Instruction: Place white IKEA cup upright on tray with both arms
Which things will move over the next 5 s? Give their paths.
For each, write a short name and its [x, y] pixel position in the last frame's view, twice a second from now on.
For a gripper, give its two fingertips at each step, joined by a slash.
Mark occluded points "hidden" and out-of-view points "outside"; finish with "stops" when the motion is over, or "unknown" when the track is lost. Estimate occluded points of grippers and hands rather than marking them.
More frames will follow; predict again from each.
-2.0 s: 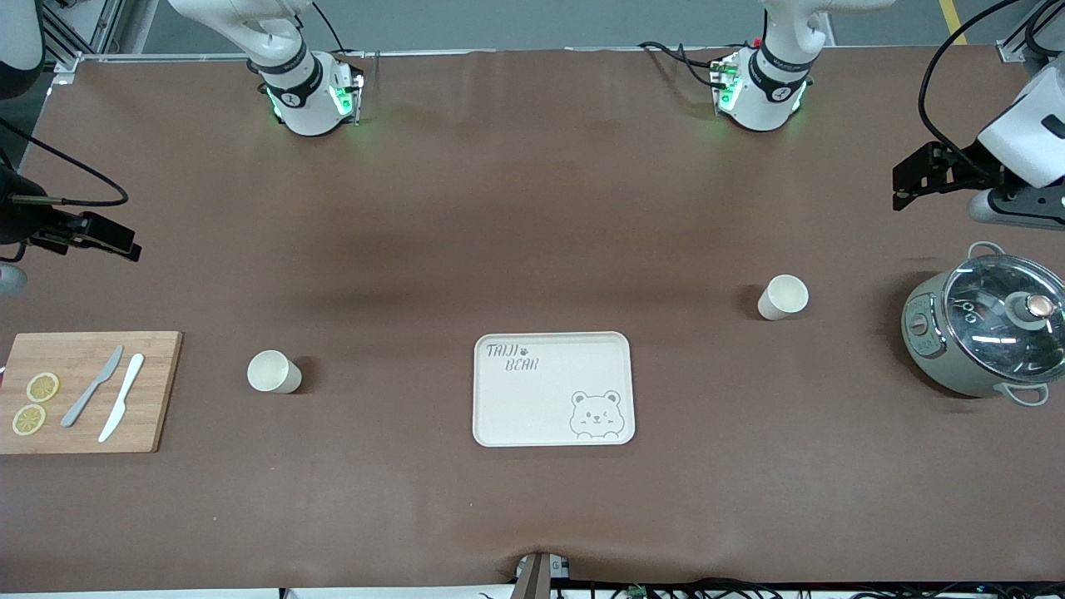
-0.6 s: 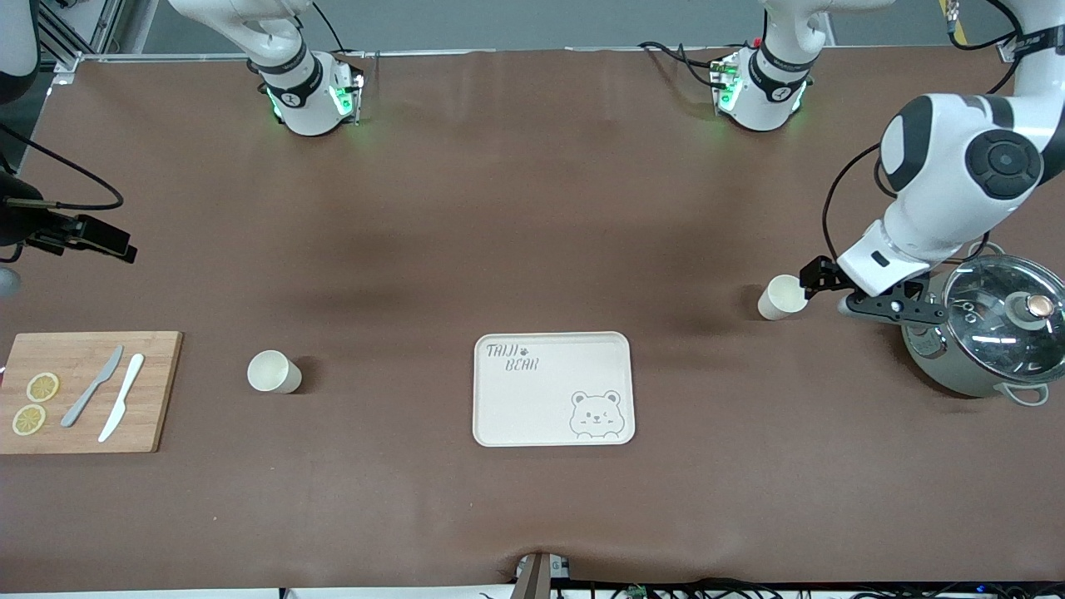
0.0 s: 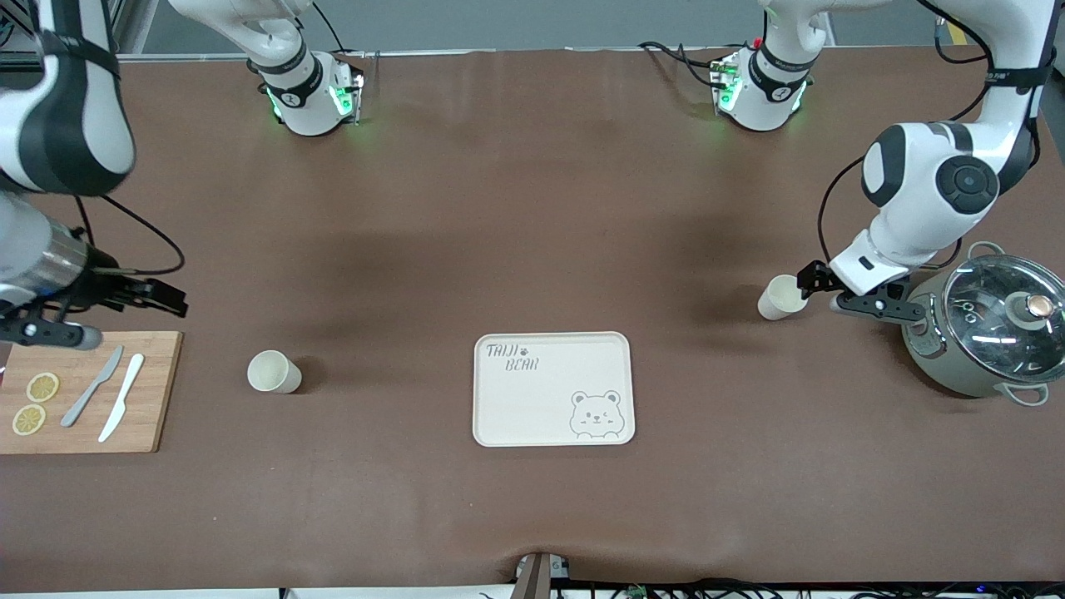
white cup: [275, 373] [275, 373] [275, 373] [275, 373] [275, 373] [275, 373] [276, 371] [287, 371] [338, 369] [398, 368] [454, 370]
white cup: [782, 298] [782, 298] [782, 298] [782, 298] [784, 298] [788, 299] [793, 311] [757, 320] [694, 324] [631, 330] [616, 344]
robot's left gripper: [805, 296]/[854, 305] [792, 297]/[838, 305] [786, 292]/[831, 299] [783, 294]/[828, 301] [786, 299]/[827, 307] [798, 307]/[808, 309] [808, 318]/[811, 318] [770, 326]/[772, 326] [719, 327]/[722, 326] [644, 331]/[647, 331] [628, 346]/[631, 346]
robot's right gripper: [125, 306]/[182, 312] [171, 344]/[223, 347] [202, 370]/[251, 369] [215, 376]/[262, 375] [224, 374]/[270, 373] [235, 372]/[280, 370] [255, 373]/[276, 372] [273, 373]/[274, 373] [298, 375]/[299, 375] [384, 365]/[385, 365] [443, 367]/[444, 368]

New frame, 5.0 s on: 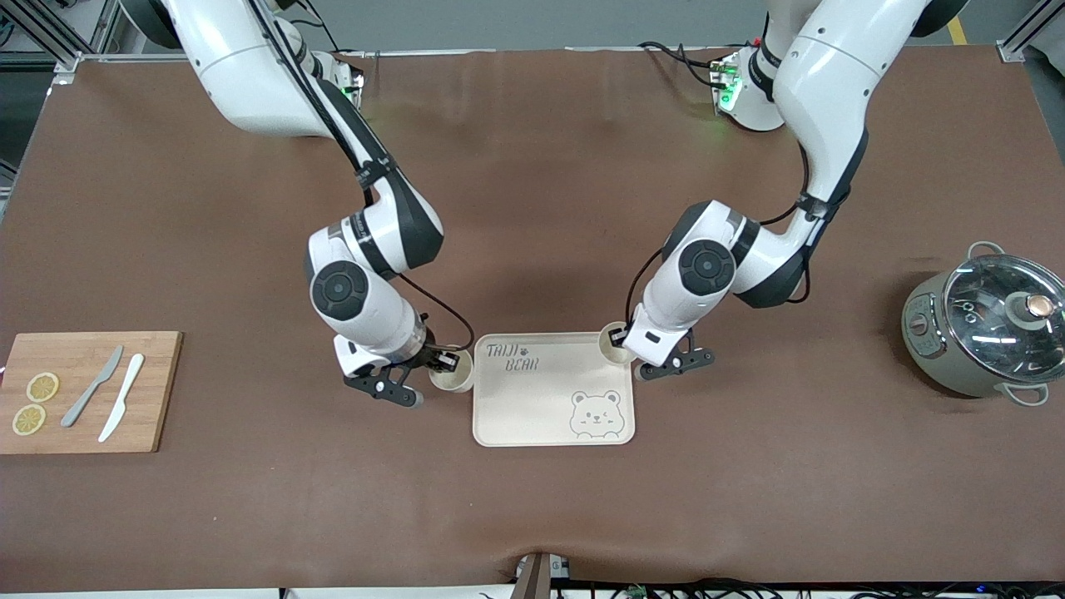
white cup: [451, 369] [485, 380] [503, 385] stops
white cup: [617, 343] [605, 358] [600, 363] stops
robot's left gripper: [630, 345]/[632, 344] [618, 358]/[620, 358] [614, 366]/[616, 365] [608, 366]/[610, 366] [595, 369]/[619, 363] [599, 363]/[643, 350] [628, 352]/[676, 337] [713, 368]/[766, 355] [808, 378]/[864, 369] [835, 340]/[899, 338] [843, 269]/[912, 273]
robot's right gripper: [440, 366]/[441, 366] [475, 377]/[477, 378] [491, 379]/[493, 380] [479, 378]/[502, 386] [441, 368]/[485, 384] [355, 344]/[404, 357] [218, 288]/[272, 293] [113, 268]/[166, 270] [73, 196]/[136, 202] stops

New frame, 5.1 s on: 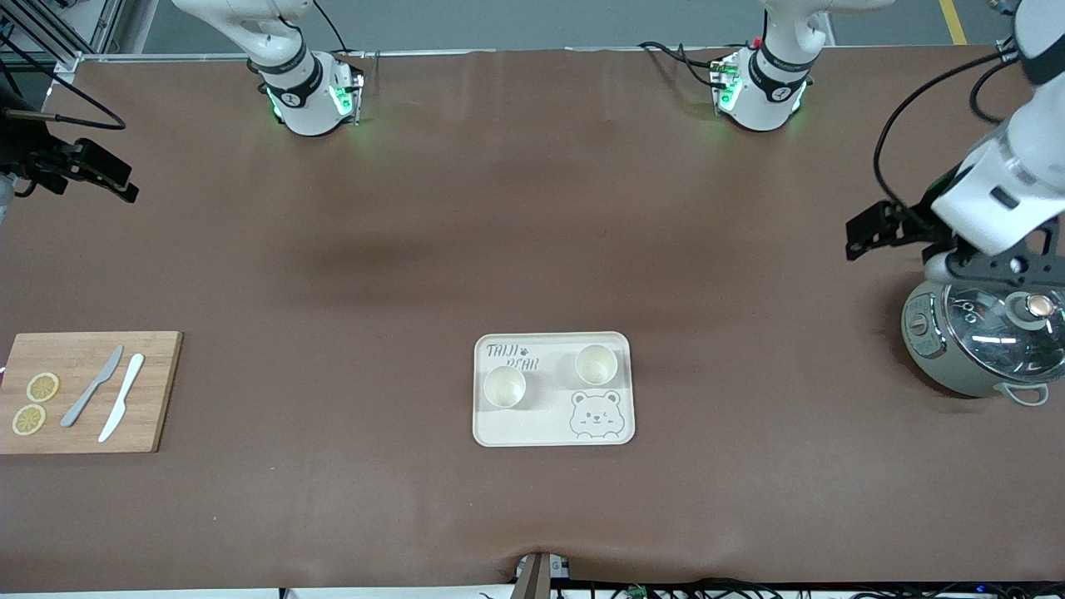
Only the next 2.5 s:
robot's left gripper: [851, 254]/[921, 259] [868, 228]/[939, 239] [873, 235]/[941, 249] [887, 236]/[957, 247] stops

